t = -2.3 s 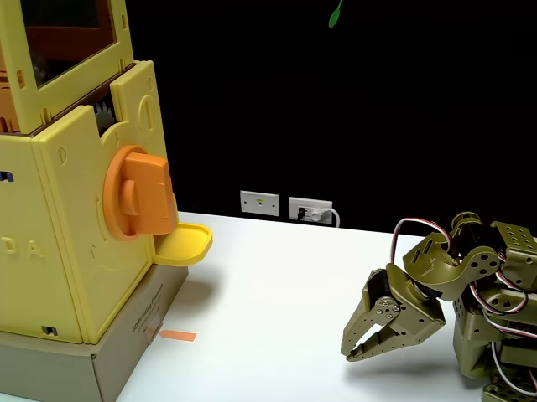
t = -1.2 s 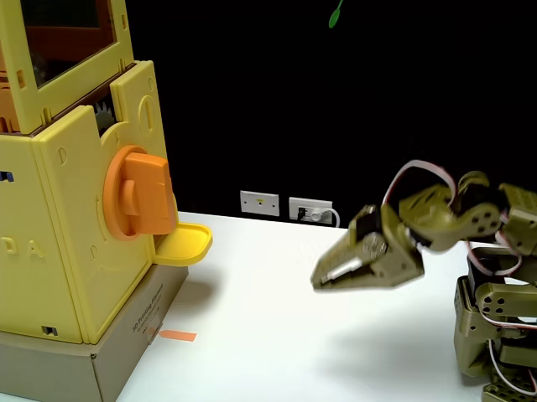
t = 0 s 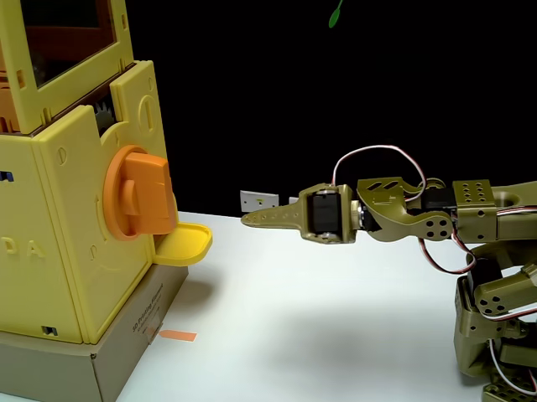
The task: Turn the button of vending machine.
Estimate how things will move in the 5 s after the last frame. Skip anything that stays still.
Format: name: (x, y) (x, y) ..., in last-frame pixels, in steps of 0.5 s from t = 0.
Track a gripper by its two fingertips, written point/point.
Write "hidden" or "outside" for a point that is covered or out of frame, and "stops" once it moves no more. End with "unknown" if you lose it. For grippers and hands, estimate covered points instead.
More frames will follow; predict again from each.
clear capsule ball with blue toy: (29, 70) (29, 70) (29, 70) (29, 70) (29, 70) (29, 70) (29, 70) (29, 70) (35, 71) (47, 73) (52, 74)
gripper: (241, 220)/(241, 219) (254, 191)/(254, 192) (219, 204)/(206, 216) (186, 193)/(162, 206) (162, 191)/(142, 202) (158, 194)/(144, 202) (155, 190)/(148, 194) (155, 187)/(151, 188) (156, 191)/(152, 189) (160, 210)/(159, 200) (155, 193)/(158, 189)

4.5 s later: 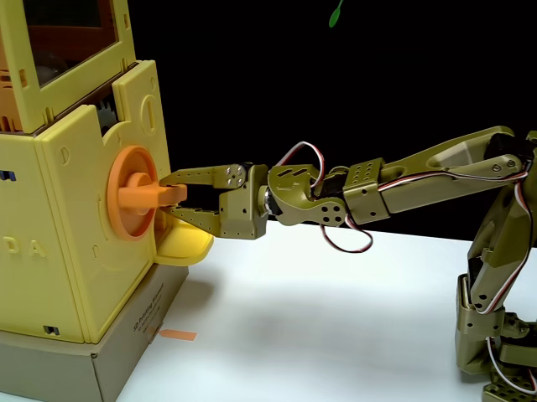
gripper: (160, 210)/(159, 200) (155, 193)/(158, 189) (155, 192)/(159, 189) (170, 189)/(178, 179) (234, 211)/(231, 157) (227, 197)/(206, 202) (189, 193)/(157, 212) (163, 183)/(137, 197) (153, 185)/(141, 192) (151, 189)/(147, 191) (153, 189)/(151, 182)

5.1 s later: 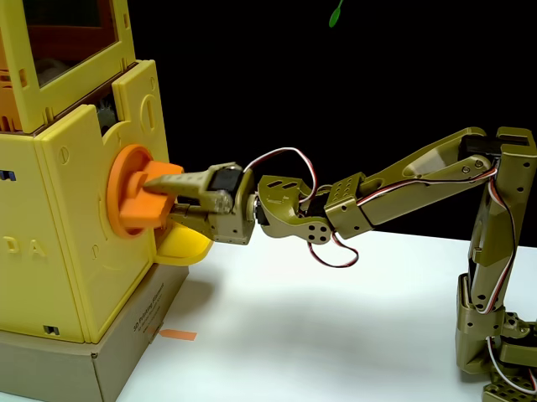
clear capsule ball with blue toy: (50, 78) hidden (170, 226) (191, 226) stops
gripper: (152, 190)/(151, 181) (149, 187)/(153, 179) (149, 183)/(153, 180) (148, 184)/(156, 176) (149, 190)/(169, 177) (189, 209)/(203, 189) (265, 217)/(273, 179) (274, 224)/(278, 185) (303, 294)/(302, 291) (343, 336)/(342, 335) (348, 346)/(348, 346)

